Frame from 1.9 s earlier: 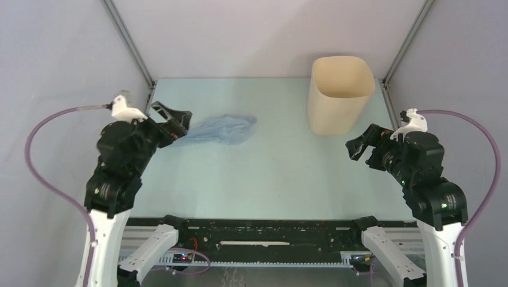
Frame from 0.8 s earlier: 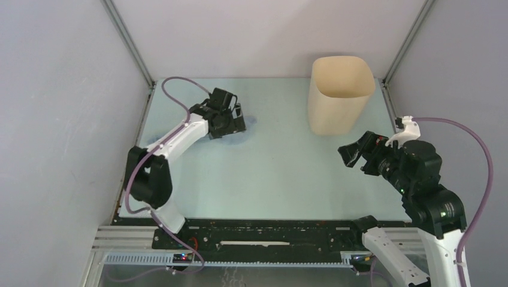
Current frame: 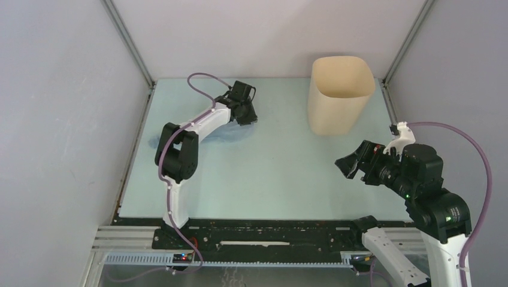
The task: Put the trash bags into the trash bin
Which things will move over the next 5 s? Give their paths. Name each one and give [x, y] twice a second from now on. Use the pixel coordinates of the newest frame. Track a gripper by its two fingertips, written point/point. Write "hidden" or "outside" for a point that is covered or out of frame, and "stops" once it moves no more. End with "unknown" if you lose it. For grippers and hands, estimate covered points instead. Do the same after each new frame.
translucent blue trash bag: [216, 132] [229, 143] [242, 155] [251, 164] [252, 166] [251, 166] [246, 164] [240, 161] [241, 161] [242, 162] [253, 168]
robot's left gripper: [252, 122]/[256, 121] [259, 113]/[259, 113] [256, 138]/[256, 138] [256, 156]/[256, 156] [257, 148]/[257, 148] [256, 150]/[256, 150] [252, 145]/[252, 145] [253, 141]/[253, 141] [252, 143]/[252, 143] [250, 144]/[250, 144] [239, 153]/[245, 151]
robot's right gripper: [337, 160]/[358, 164] [326, 162]/[348, 164] [298, 149]/[314, 154] [272, 170]/[289, 175] [271, 178]/[288, 172] [285, 178]/[303, 172] [284, 185]/[299, 180] [281, 193]/[293, 190] [281, 186]/[293, 184] [281, 183]/[293, 182] [286, 173]/[287, 173]

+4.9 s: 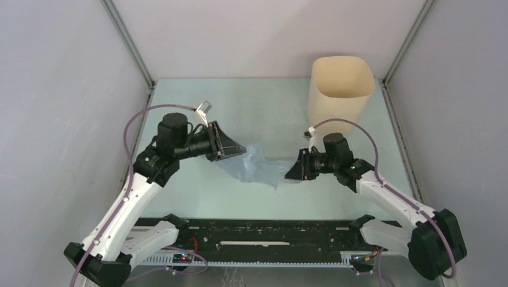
translucent blue trash bag: [252, 166] [258, 180] [289, 165] [295, 157] [291, 157] [289, 155] [288, 155] [272, 161] [253, 167] [250, 159] [250, 159]
robot's left gripper: [243, 151]/[245, 149] [246, 156]/[268, 157] [263, 164]/[286, 169] [254, 155]/[272, 149] [247, 134]/[266, 128] [272, 176]/[293, 177] [281, 193]/[297, 192] [261, 202]/[261, 202] [229, 199]/[229, 199] [227, 194]/[227, 194] [230, 194]/[230, 194]
robot's right gripper: [285, 176]/[288, 176] [290, 175]/[290, 175] [303, 146]/[303, 146] [309, 154]/[309, 154] [308, 161]/[308, 161] [307, 152]/[307, 152] [306, 150]/[306, 150] [297, 173]/[297, 173] [292, 182]/[311, 181] [282, 176]/[297, 171] [281, 184]/[295, 172]

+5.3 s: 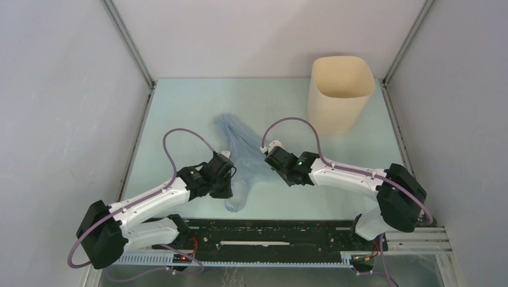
translucent blue trash bag: [250, 160] [251, 161] [241, 112] [232, 105] [238, 103] [241, 81] [243, 114] [240, 139] [236, 138] [233, 139] [232, 143]
robot's left gripper: [230, 194]/[231, 194] [233, 201]/[236, 201] [214, 118]/[214, 118] [218, 172]/[218, 172] [190, 73]/[190, 73] [215, 197]/[215, 197] [196, 108]/[196, 108] [208, 159]/[208, 159] [207, 136]/[207, 136] [196, 155]/[212, 149] [202, 166]/[202, 166]
robot's right gripper: [290, 177]/[295, 173] [288, 182]/[288, 182] [276, 114]/[276, 114] [286, 159]/[286, 159] [281, 81]/[281, 81] [286, 189]/[286, 189] [282, 118]/[282, 118] [273, 145]/[273, 145] [277, 137]/[277, 137] [266, 128]/[266, 128] [264, 131]/[264, 131]

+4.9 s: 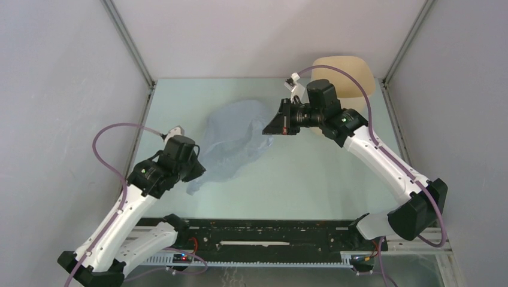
translucent blue trash bag: [233, 142] [227, 147] [218, 147] [217, 146] [217, 147] [217, 151] [211, 156] [205, 166] [198, 171] [191, 172] [188, 167]
cream plastic trash bin: [340, 94] [340, 94] [340, 94] [339, 94] [338, 94] [320, 97] [294, 126] [288, 130] [288, 124] stops
robot's left gripper: [203, 168]/[203, 168] [189, 154]/[189, 154] [195, 141]/[195, 141] [201, 138]/[201, 138] [200, 139]/[200, 139] [195, 141]/[195, 141] [189, 141]/[189, 141] [184, 142]/[184, 142] [180, 132]/[180, 132] [180, 125]/[180, 125] [185, 109]/[185, 109]
robot's right gripper: [264, 131]/[264, 131] [268, 124]/[285, 127] [339, 93]/[359, 106] [360, 89]/[377, 103] [351, 99]/[365, 109] [349, 108]/[350, 108] [325, 125]/[325, 125] [321, 130]/[321, 130] [301, 120]/[324, 118] [244, 178]/[260, 158] [211, 194]/[226, 174]

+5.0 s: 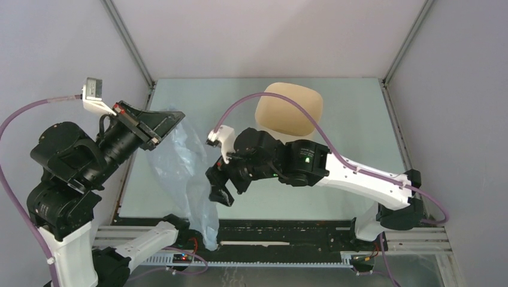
translucent blue trash bag: [187, 167] [200, 161] [207, 163] [195, 173] [187, 151] [199, 129] [257, 120] [270, 107] [282, 107] [290, 99] [283, 87]
robot's left gripper: [185, 110]/[185, 110] [188, 91]/[188, 91] [184, 88]/[184, 88] [173, 88]/[173, 88] [165, 82]/[165, 82] [192, 64]/[192, 64] [298, 49]/[298, 49] [282, 15]/[282, 15] [310, 19]/[310, 19] [334, 27]/[334, 27] outside
robot's right gripper: [211, 196]/[225, 175] [215, 197]/[239, 186] [206, 213]/[233, 200] [188, 235]/[216, 216] [198, 198]/[202, 197] [242, 116]/[242, 116] [323, 93]/[323, 93] [333, 76]/[333, 76] [352, 79]/[352, 79] [359, 67]/[359, 67] [365, 47]/[365, 47]

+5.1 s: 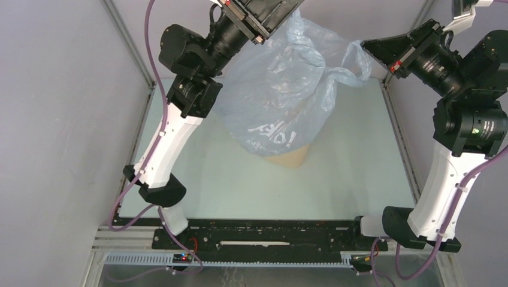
translucent blue trash bag: [282, 86] [287, 83] [301, 91] [300, 97] [299, 99] [305, 102] [302, 108] [293, 100] [292, 101] [292, 103] [291, 95]
robot's left gripper: outside outside [331, 37]/[331, 37] [289, 56]/[303, 54] [221, 85]/[236, 75] [282, 104]/[291, 100] [284, 113]/[291, 107] [256, 85]/[272, 78] [254, 66]/[268, 70] [287, 89]/[308, 95] [264, 74]/[266, 74]
robot's right gripper: [364, 42]/[364, 42] [370, 29]/[370, 29] [360, 64]/[360, 64] [355, 68]/[355, 68] [349, 70]/[349, 70] [341, 69]/[341, 69] [318, 72]/[318, 72] [313, 73]/[313, 73] [305, 72]/[305, 72] [304, 66]/[304, 66] [323, 64]/[332, 74]

